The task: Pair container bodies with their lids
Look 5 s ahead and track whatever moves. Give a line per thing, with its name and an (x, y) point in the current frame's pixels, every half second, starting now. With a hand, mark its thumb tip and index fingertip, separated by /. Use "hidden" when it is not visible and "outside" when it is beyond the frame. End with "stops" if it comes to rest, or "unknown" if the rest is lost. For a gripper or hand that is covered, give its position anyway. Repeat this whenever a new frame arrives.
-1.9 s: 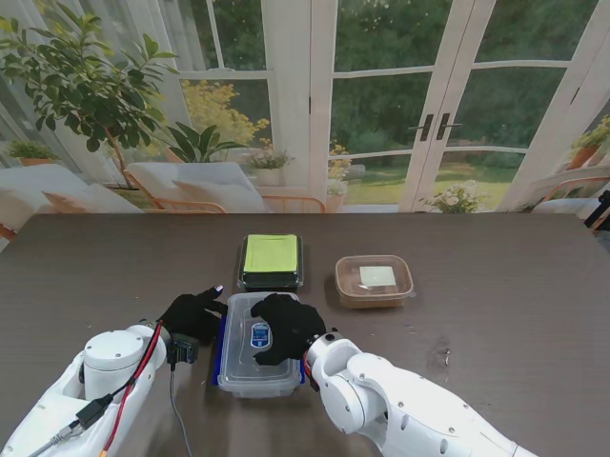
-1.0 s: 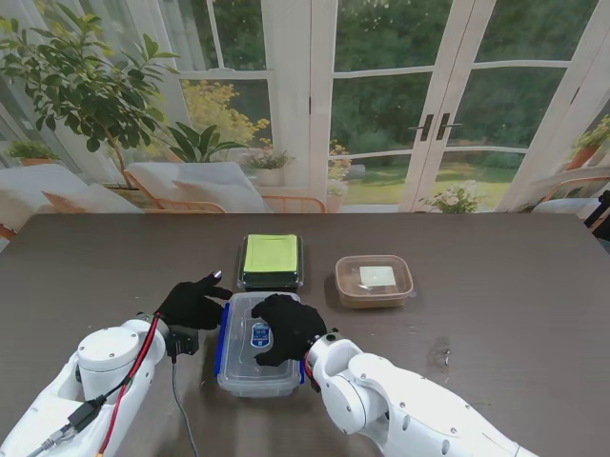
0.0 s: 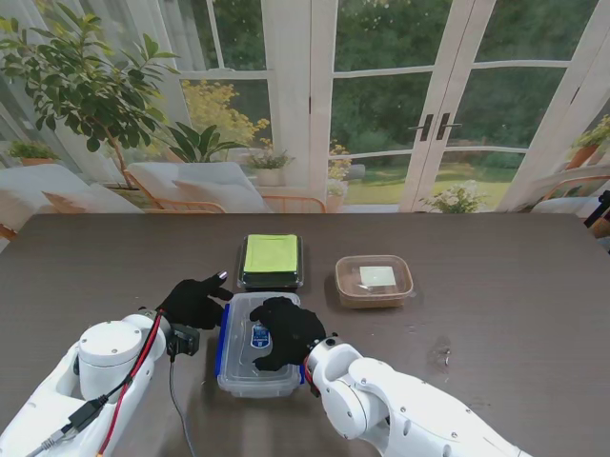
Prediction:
clear plastic container with blue-clip lid: (259, 345) (259, 345) (259, 345) (259, 345) (259, 345) (259, 345) (259, 345) (259, 345) (257, 344) (251, 343) (247, 344)
left hand: (225, 274)/(234, 296) (227, 273)/(235, 294) (229, 269)/(235, 291) (233, 275)/(232, 287) (241, 289)/(236, 287) (256, 317)/(252, 297) (263, 336)/(263, 305) (259, 343)/(265, 310) (252, 346)/(261, 310) (246, 346)/(256, 311) (246, 348)/(260, 312)
right hand: (254, 363)/(251, 318) (253, 365)/(250, 319) (253, 367)/(249, 320) (253, 358)/(253, 312) (261, 350)/(267, 310) (285, 343)/(295, 316) (297, 346)/(310, 330) (293, 365)/(305, 352) (283, 382)/(295, 364) (271, 393)/(280, 376) (267, 393)/(274, 378)

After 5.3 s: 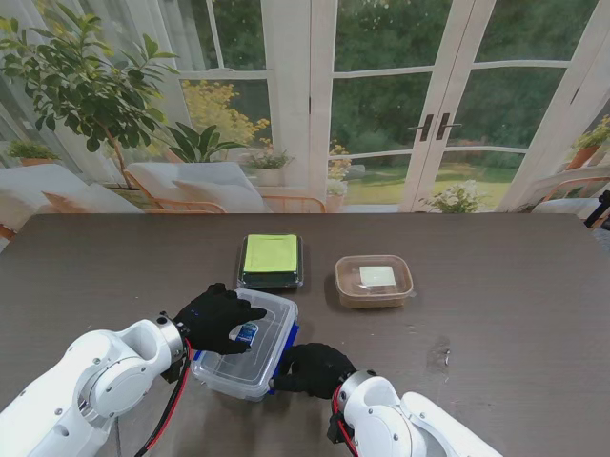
left hand: (250, 348)/(267, 312) (251, 353)/(271, 319) (254, 355)/(272, 319) (254, 360)/(270, 322) stops
right hand: (271, 384)/(280, 369) (284, 350)/(295, 336) (287, 332)/(299, 319) (285, 330)/(303, 321) (283, 327)/(302, 322) (283, 321)/(301, 322) (283, 314)/(300, 322) (283, 310)/(299, 324) (279, 316)/(296, 332) (275, 322)/(293, 339) (271, 328)/(290, 345)

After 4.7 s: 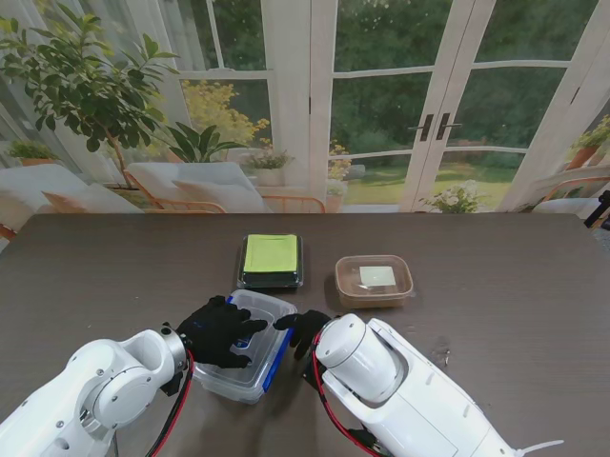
left hand: (251, 361)/(267, 324) (252, 361)/(268, 323) (254, 361)/(268, 323) (255, 360)/(267, 322) (257, 360)/(267, 321) (261, 358)/(267, 320) (256, 357)/(266, 320) (255, 354)/(267, 319) (257, 351)/(269, 318) (261, 347)/(271, 315) (263, 343)/(273, 313)

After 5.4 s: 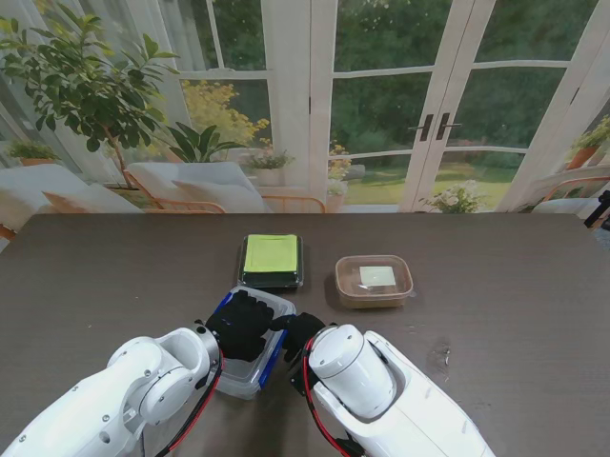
clear plastic container with blue-clip lid: (246, 342) (245, 341) (243, 341) (242, 341) (242, 341) (242, 341) (242, 341) (238, 339) (233, 337) stops
left hand: (265, 341)/(274, 311) (265, 340)/(274, 310) (263, 341)/(272, 310) (246, 341)/(249, 307) (233, 341)/(230, 308) (222, 343)/(213, 312) (222, 345)/(209, 318) (217, 343)/(204, 317) (210, 340)/(199, 315) (208, 330)/(199, 308) (213, 322)/(203, 308)
right hand: (270, 325)/(284, 345) (269, 324)/(283, 344) (265, 308)/(279, 321) (276, 312)/(289, 321) (278, 321)/(291, 329) (274, 335)/(288, 343) (264, 347)/(282, 354) (256, 352)/(275, 358) (248, 355)/(268, 360) (248, 352)/(267, 357) (261, 344)/(277, 350)

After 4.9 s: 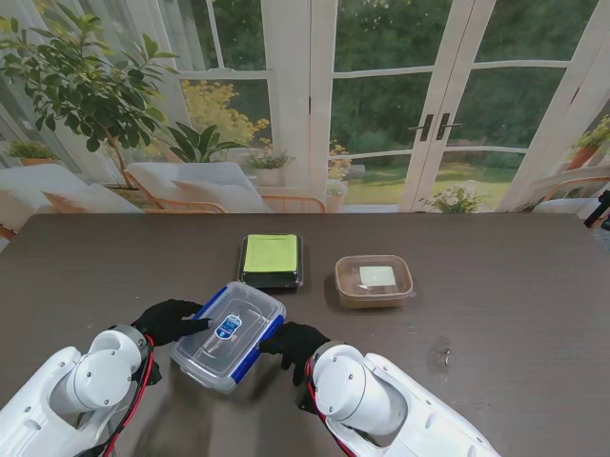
clear plastic container with blue-clip lid: (230, 336) (230, 337) (228, 342) (220, 343) (212, 340) (205, 338) (198, 338) (196, 341) (189, 338) (184, 323) (181, 312)
left hand: (213, 322)/(204, 308) (214, 321)/(199, 309) (210, 329)/(192, 320) (199, 328)/(184, 323) (191, 324)/(176, 322) (182, 321)/(168, 320) (175, 323)/(161, 323) (173, 329)/(158, 328) (167, 329)/(151, 329) (162, 312)/(148, 312) (158, 301)/(145, 300)
right hand: (259, 346)/(275, 351) (267, 341)/(282, 348) (276, 333)/(290, 341) (283, 328)/(298, 337) (276, 331)/(291, 339) (268, 335)/(282, 343) (249, 341)/(265, 346) (227, 344)/(244, 346) (212, 339)/(231, 342) (197, 331)/(217, 332) (188, 320)/(210, 322)

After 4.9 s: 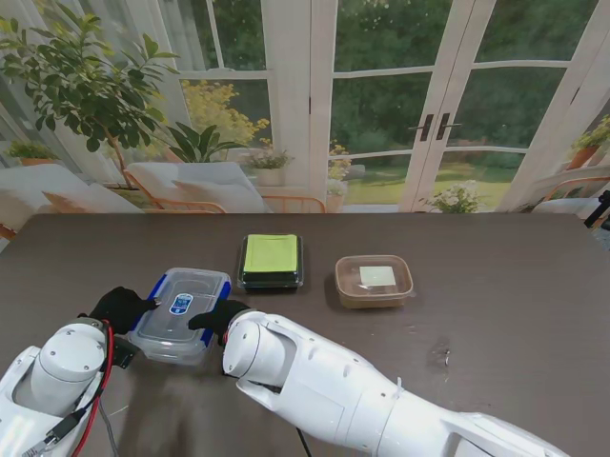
clear plastic container with blue-clip lid: (181, 315) (181, 303) (185, 291) (189, 282) stops
left hand: (158, 303)/(145, 303) (159, 295)/(144, 294) (163, 283)/(150, 281) (167, 272)/(155, 271) (169, 273)/(158, 271) (167, 279)/(157, 276) (165, 282)/(155, 279) (167, 282)/(156, 279) (166, 281)/(156, 277) (168, 280)/(156, 274) (166, 278)/(149, 270)
right hand: (189, 324)/(211, 326) (185, 309)/(208, 311) (187, 299)/(209, 301) (188, 290)/(211, 292) (192, 289)/(214, 290) (195, 291)/(217, 290) (197, 290)/(218, 287) (198, 286)/(219, 282) (202, 280)/(222, 274) (204, 274)/(224, 268) (208, 269)/(226, 264)

